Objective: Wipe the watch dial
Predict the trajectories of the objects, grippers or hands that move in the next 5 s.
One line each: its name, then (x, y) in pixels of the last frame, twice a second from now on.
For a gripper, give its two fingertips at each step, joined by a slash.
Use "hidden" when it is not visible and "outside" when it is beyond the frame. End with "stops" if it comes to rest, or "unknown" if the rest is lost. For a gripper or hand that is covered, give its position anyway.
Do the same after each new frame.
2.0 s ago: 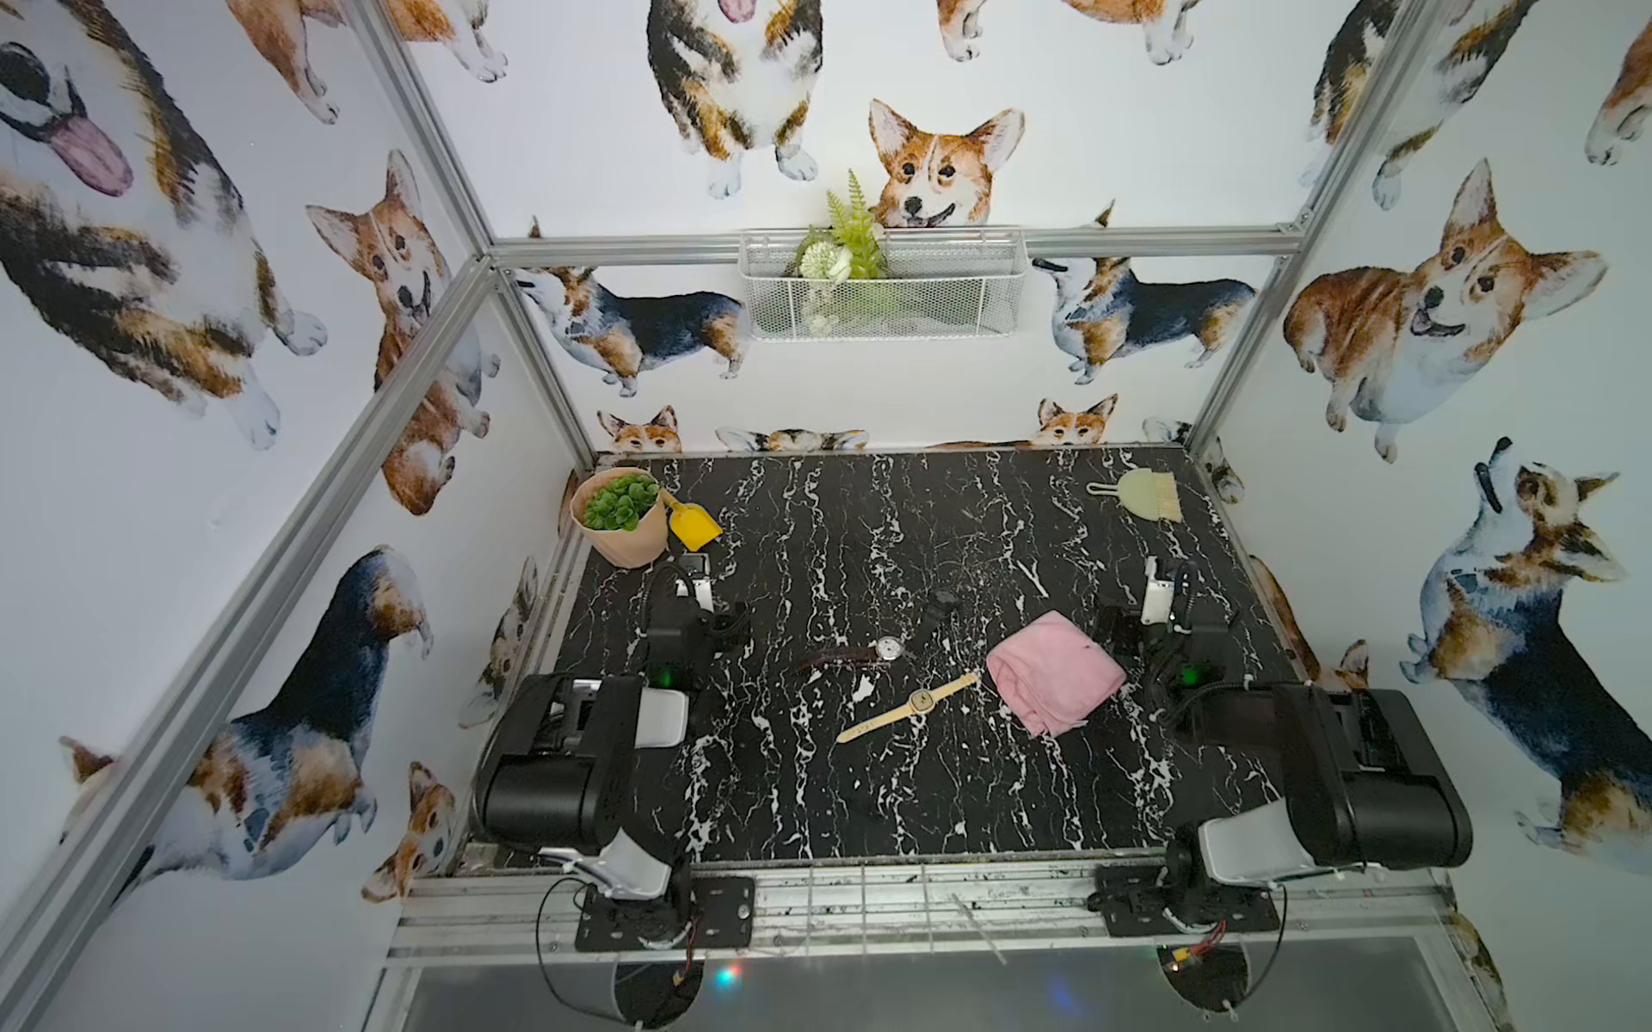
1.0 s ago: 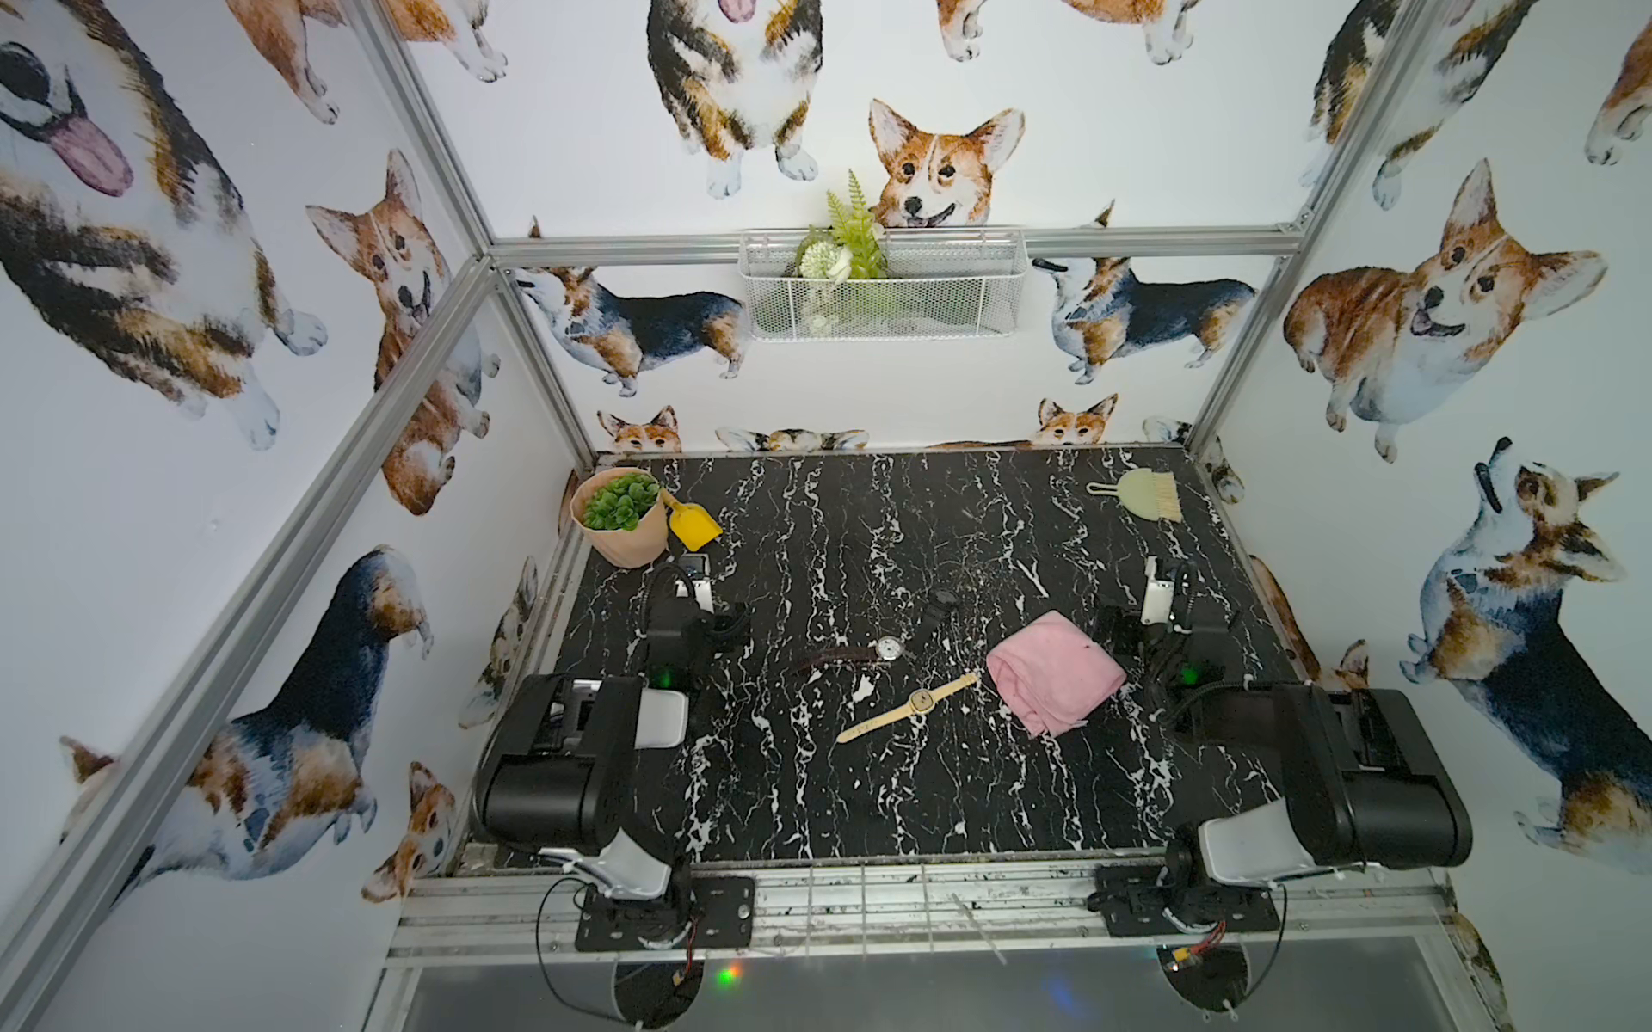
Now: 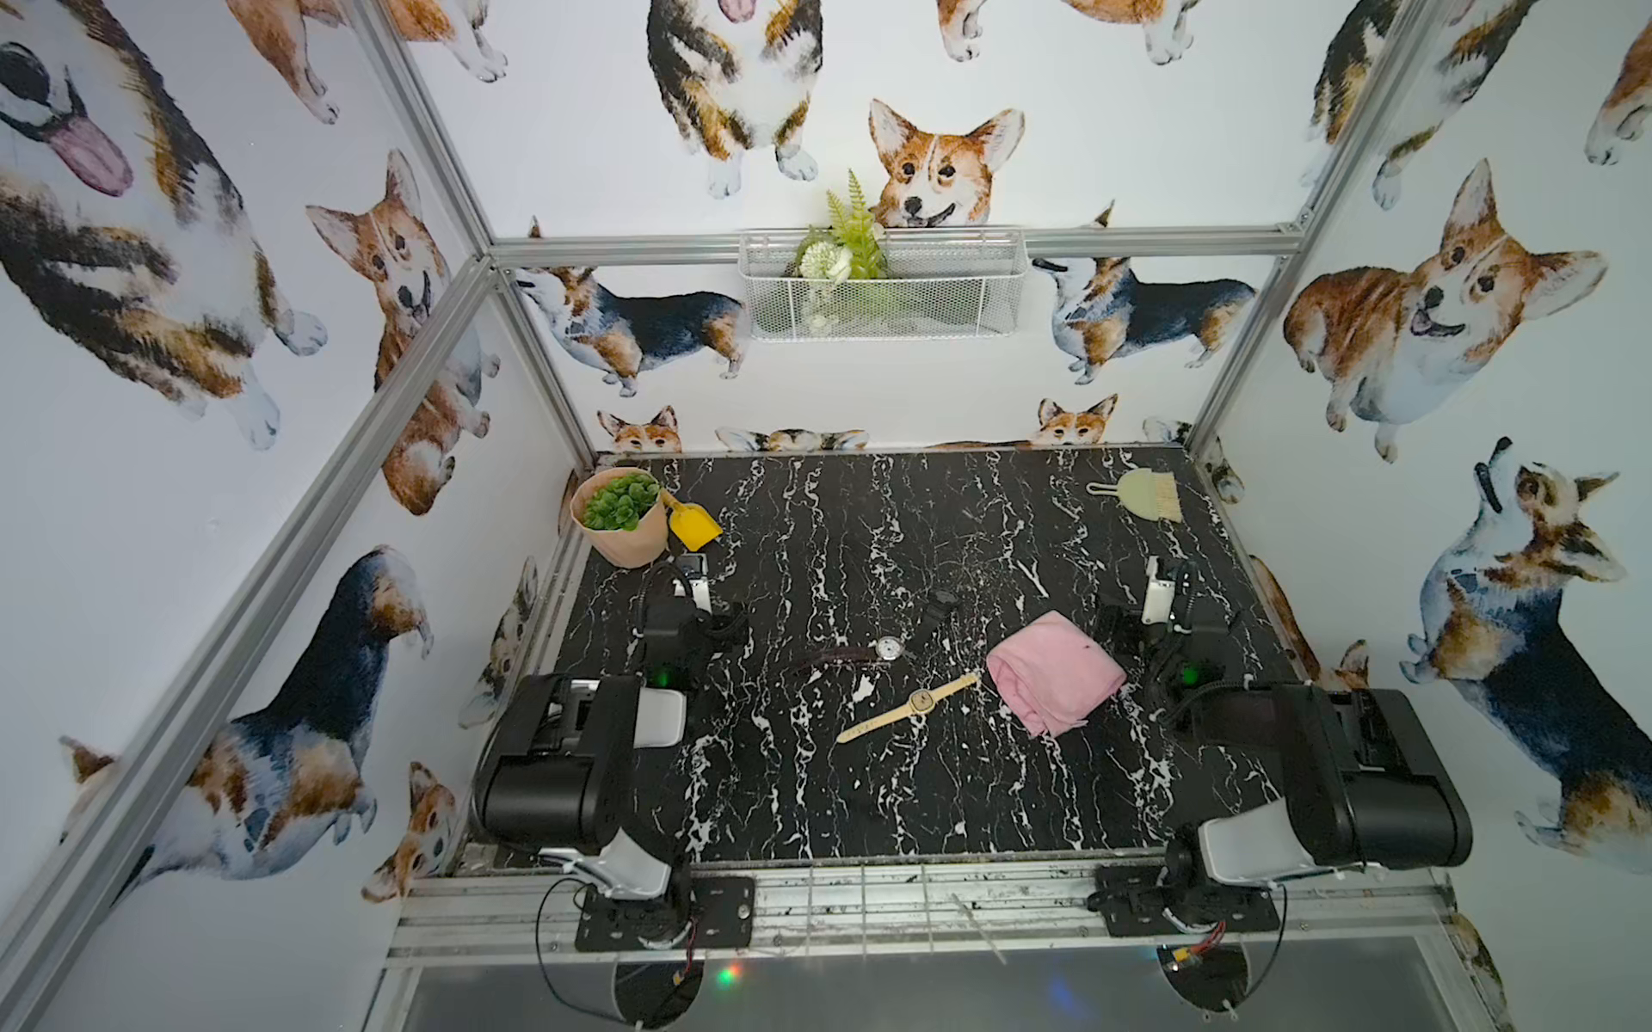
left gripper: (684, 560)/(705, 560) (684, 560)/(705, 560) (684, 560)/(705, 560) (679, 522)/(697, 522) (666, 427)/(678, 427) (774, 499)/(787, 503) (837, 632)/(856, 641) (839, 636)/(850, 650) (841, 621)/(850, 627) stops
right gripper: (1151, 560)/(1174, 560) (1151, 560)/(1174, 560) (1151, 560)/(1174, 560) (1156, 533)/(1178, 533) (1169, 465)/(1186, 465) (1054, 508)/(1067, 506) (1024, 536)/(1041, 530) (1020, 566)/(1054, 547) (1021, 569)/(1057, 548) stops

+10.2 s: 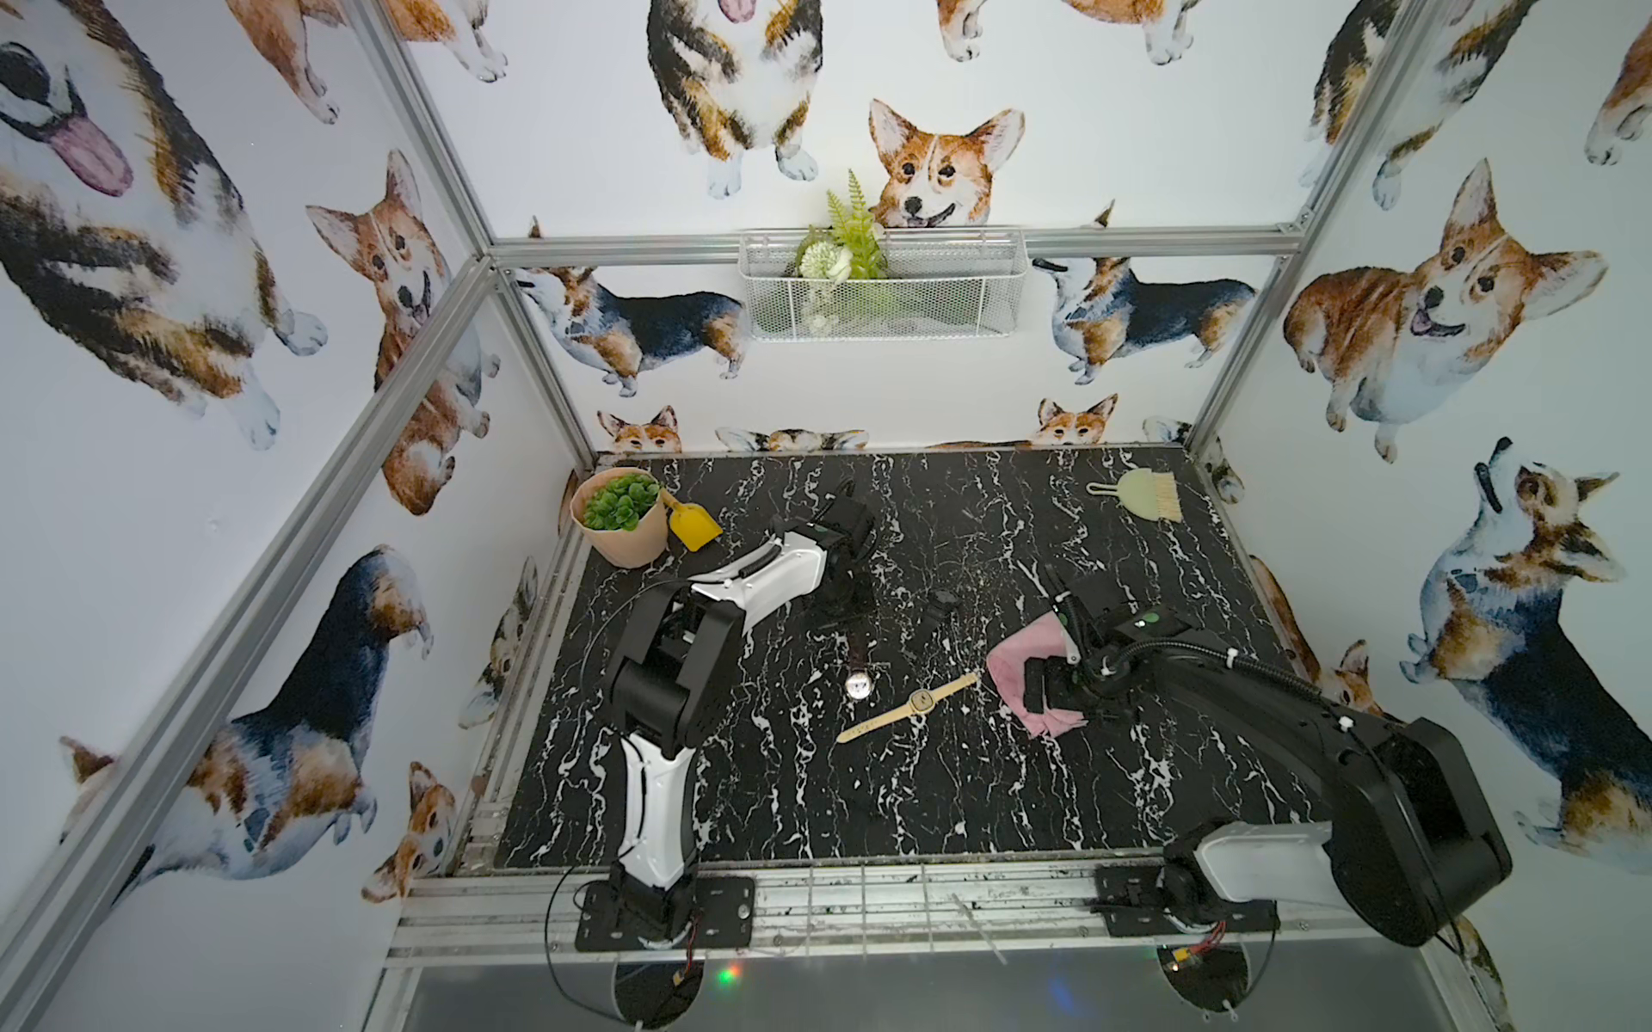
watch with dark red strap: (857, 671) (859, 669) (863, 672) (860, 676) (849, 674) (834, 666) (831, 676) (836, 697) (842, 697) (848, 672) (843, 668)
pink cloth: (1053, 673) (1053, 673) (1053, 673) (1052, 676) (1016, 665) (960, 641) (932, 629) (924, 623) (916, 620) (899, 630) (853, 662)
left gripper: (849, 624)/(860, 627) (851, 624)/(861, 627) (852, 631)/(862, 632) (849, 635)/(859, 635) (837, 636)/(847, 636) (820, 635)/(830, 633) (815, 646)/(825, 643) (817, 665)/(827, 662) (820, 664)/(830, 660) (822, 638)/(832, 633) (815, 632)/(825, 627)
right gripper: (1035, 586)/(1071, 565) (1034, 585)/(1070, 565) (1030, 583)/(1068, 567) (1032, 626)/(1058, 623) (1006, 638)/(1021, 637) (959, 610)/(968, 602) (935, 594)/(943, 584) (928, 587)/(936, 577) (921, 586)/(928, 575) (900, 601)/(908, 591) (845, 643)/(853, 633)

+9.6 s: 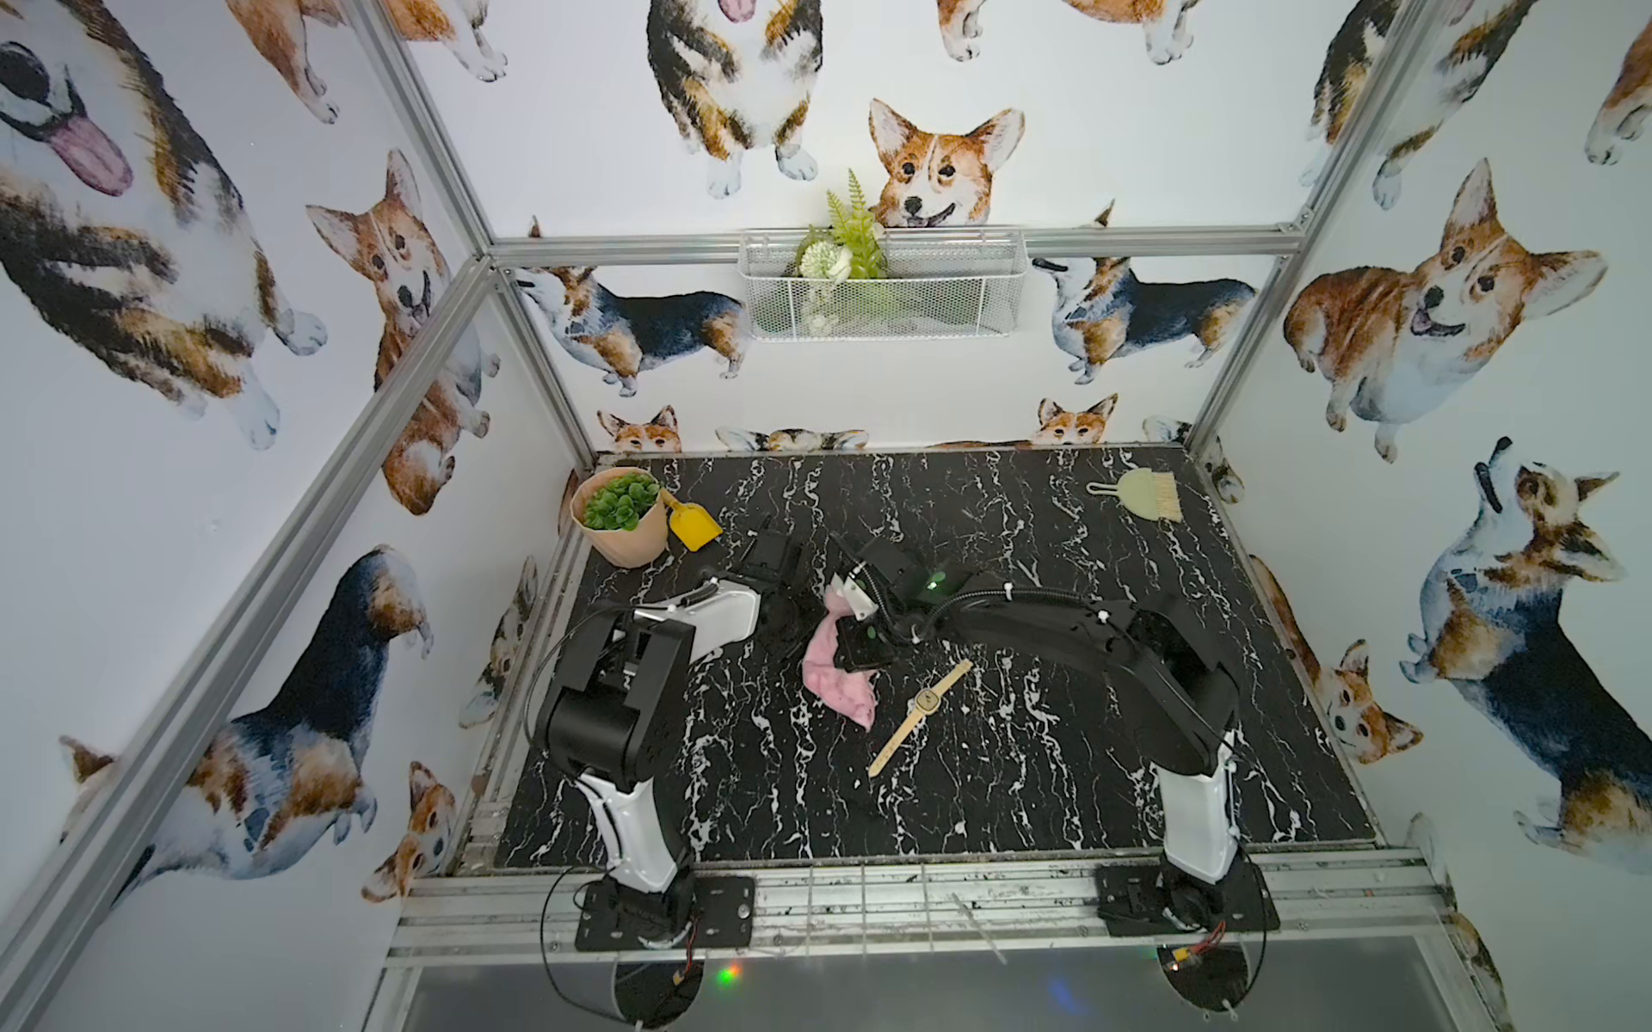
pink cloth: (839, 658) (836, 681) (841, 667) (844, 665) (852, 673) (863, 668) (851, 680) (874, 684) (864, 682) (870, 685) (878, 683)
right gripper: (834, 632)/(842, 622) (831, 658)/(839, 648) (836, 643)/(844, 633) (840, 642)/(848, 632) (849, 649)/(857, 639) (860, 645)/(868, 635) (846, 656)/(854, 646) (869, 661)/(876, 651) (861, 658)/(868, 648) (866, 662)/(874, 651) (874, 660)/(882, 649)

